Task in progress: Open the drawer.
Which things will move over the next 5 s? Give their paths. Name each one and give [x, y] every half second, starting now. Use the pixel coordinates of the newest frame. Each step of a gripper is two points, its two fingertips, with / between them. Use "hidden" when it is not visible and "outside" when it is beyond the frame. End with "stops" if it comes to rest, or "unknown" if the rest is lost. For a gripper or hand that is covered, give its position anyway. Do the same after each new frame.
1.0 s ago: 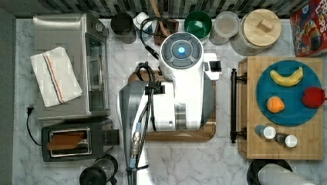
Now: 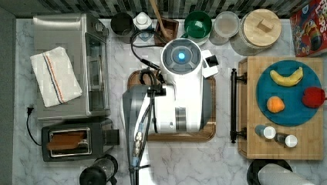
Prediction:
gripper: [195, 88]/[171, 78] [216, 101]/[191, 97] [232, 109]/[207, 107] [240, 104]/[216, 104] [246, 100]/[222, 101] [248, 100]/[224, 100] [241, 105]/[220, 106] [240, 115]/[219, 116] [239, 113]/[218, 112] [239, 109]/[217, 106] [234, 108]/[213, 103]

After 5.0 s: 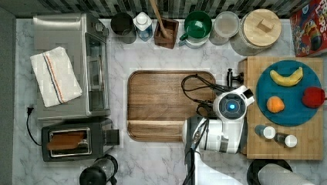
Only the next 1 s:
wooden drawer with black handle: [271, 106] [243, 106] [222, 106]
gripper: [234, 108]/[213, 103] [204, 102]/[183, 99] [184, 102]/[163, 101]

